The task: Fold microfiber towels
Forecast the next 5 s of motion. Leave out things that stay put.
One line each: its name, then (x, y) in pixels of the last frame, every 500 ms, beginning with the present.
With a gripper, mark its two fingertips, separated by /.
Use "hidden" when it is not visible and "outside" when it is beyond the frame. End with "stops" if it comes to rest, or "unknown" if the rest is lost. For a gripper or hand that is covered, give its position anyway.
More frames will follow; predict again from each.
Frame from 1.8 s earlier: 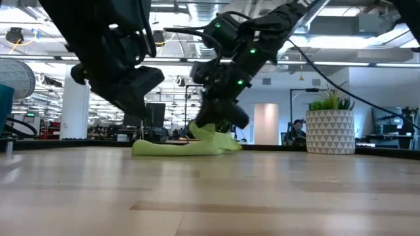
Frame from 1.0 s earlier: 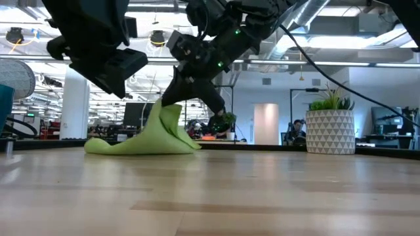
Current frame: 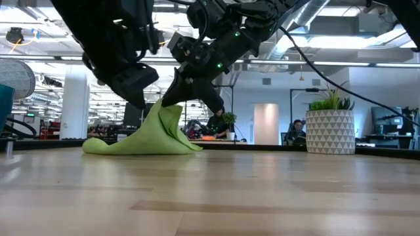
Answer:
green microfiber towel: (151, 136) (151, 136) (151, 136) (152, 137) (152, 137) (152, 137) (152, 136) (152, 137) (153, 137) (146, 137) (131, 137)
robot's left gripper: (135, 103)/(142, 108) (147, 102)/(152, 109) (145, 111)/(152, 117) (150, 111)/(155, 117) (149, 118)/(152, 125) (155, 115)/(158, 121) (156, 117)/(156, 119) (152, 119)/(152, 119) (149, 123)/(149, 123) (147, 124)/(147, 124) (109, 129)/(109, 129)
robot's right gripper: (162, 105)/(162, 104) (162, 105)/(162, 104) (162, 105)/(162, 105) (164, 107)/(164, 106) (163, 106)/(162, 106) (161, 106)/(161, 105) (161, 106)/(160, 105) (163, 106)/(163, 106) (174, 114)/(169, 107) (209, 93)/(203, 90) (235, 105)/(227, 103)

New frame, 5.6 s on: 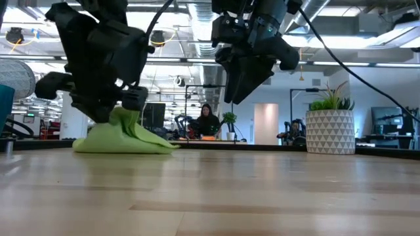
green microfiber towel: (121, 137) (112, 138) (103, 138) (101, 141) stops
robot's left gripper: (105, 126)/(105, 126) (79, 125)/(79, 125) (76, 127)/(77, 128) (73, 126)/(81, 129) (82, 87)/(88, 90) (77, 70)/(82, 70) (74, 69)/(79, 70) stops
robot's right gripper: (236, 103)/(227, 102) (236, 103)/(227, 102) (236, 103)/(227, 102) (232, 102)/(224, 100) (200, 98)/(197, 96) (146, 122)/(145, 115) (120, 138)/(121, 130) (122, 146)/(122, 138) (122, 146)/(122, 138) (119, 144)/(119, 136) (125, 145)/(125, 138)

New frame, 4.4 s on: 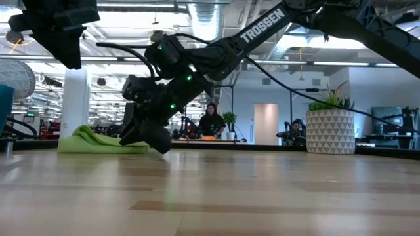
robot's left gripper: (73, 69)/(78, 70) (73, 69)/(78, 70) (74, 69)/(79, 70) (74, 69)/(79, 70) (74, 69)/(79, 70) (74, 69)/(79, 70) (74, 69)/(79, 70) (74, 81)/(79, 82) (89, 109)/(92, 110) (90, 136)/(92, 137) (97, 130)/(99, 132)
robot's right gripper: (120, 144)/(120, 137) (124, 145)/(123, 138) (124, 140)/(124, 133) (114, 140)/(113, 134) (121, 142)/(121, 136) (128, 144)/(128, 138) (127, 136)/(128, 130) (136, 103)/(138, 100) (148, 84)/(148, 83) stops

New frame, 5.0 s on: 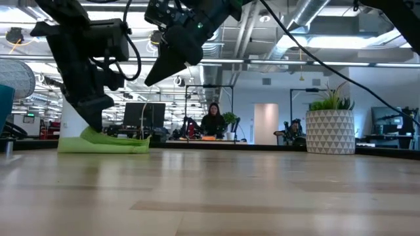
robot's left gripper: (97, 130)/(99, 132) (96, 123)/(99, 126) (106, 112)/(109, 113) (103, 145)/(104, 148) (110, 130)/(111, 133) (102, 117)/(103, 120) (85, 119)/(85, 120) (75, 129)/(69, 132) (87, 136)/(82, 143) (96, 146)/(93, 153) (94, 146)/(92, 154)
robot's right gripper: (148, 84)/(148, 82) (150, 85)/(149, 84) (154, 89)/(154, 88) (155, 91)/(155, 89) (156, 91)/(156, 90) (156, 91)/(156, 90) (161, 95)/(161, 94) (157, 92)/(156, 91) (156, 90)/(155, 89) (159, 93)/(158, 92) (160, 93)/(159, 92)

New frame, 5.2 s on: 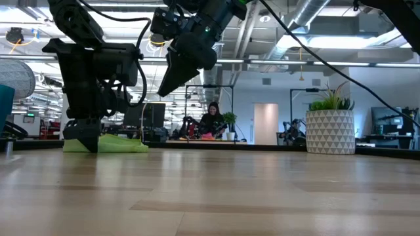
green microfiber towel: (105, 144) (100, 143) (68, 125) (37, 107) (5, 88) (3, 73) hidden hidden hidden hidden hidden
gray mesh pad: (13, 79) (13, 79) (12, 76) (12, 74) (11, 71) (3, 64) hidden hidden hidden hidden hidden
robot's left gripper: (92, 147)/(90, 155) (89, 152)/(89, 152) (80, 121)/(80, 121) (28, 63)/(28, 63) outside outside outside outside outside outside outside
robot's right gripper: (162, 94)/(160, 93) (182, 78)/(180, 78) (199, 41)/(195, 44) (187, 28)/(186, 32) (171, 17)/(173, 22) (164, 12)/(168, 18) (164, 11)/(167, 18) (164, 11)/(167, 18) (164, 8)/(167, 15) outside outside

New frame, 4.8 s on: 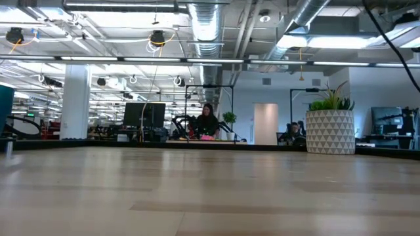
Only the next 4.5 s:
robot's left gripper: outside outside outside (88, 17)/(88, 17) (97, 49)/(97, 49) (99, 52)/(99, 52) stops
robot's right gripper: outside outside outside (297, 32)/(296, 33) (308, 54)/(307, 55) (312, 96)/(310, 97) (316, 119)/(314, 119) (318, 127)/(316, 127) stops

